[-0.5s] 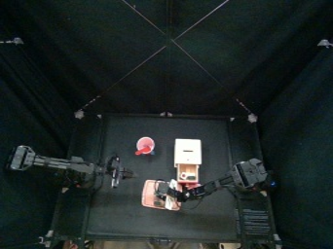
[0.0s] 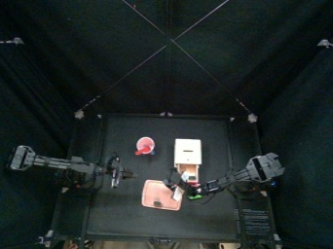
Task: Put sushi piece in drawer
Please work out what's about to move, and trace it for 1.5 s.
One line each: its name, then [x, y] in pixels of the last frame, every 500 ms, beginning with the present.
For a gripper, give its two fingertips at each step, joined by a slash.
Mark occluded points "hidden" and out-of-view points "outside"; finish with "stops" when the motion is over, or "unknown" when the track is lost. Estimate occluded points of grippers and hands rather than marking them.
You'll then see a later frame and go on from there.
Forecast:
sushi piece: [167, 182] [183, 174] stops
robot's right gripper: [165, 188]/[167, 181] [181, 175]/[185, 170] [180, 179]/[186, 171] [180, 180]/[187, 171]

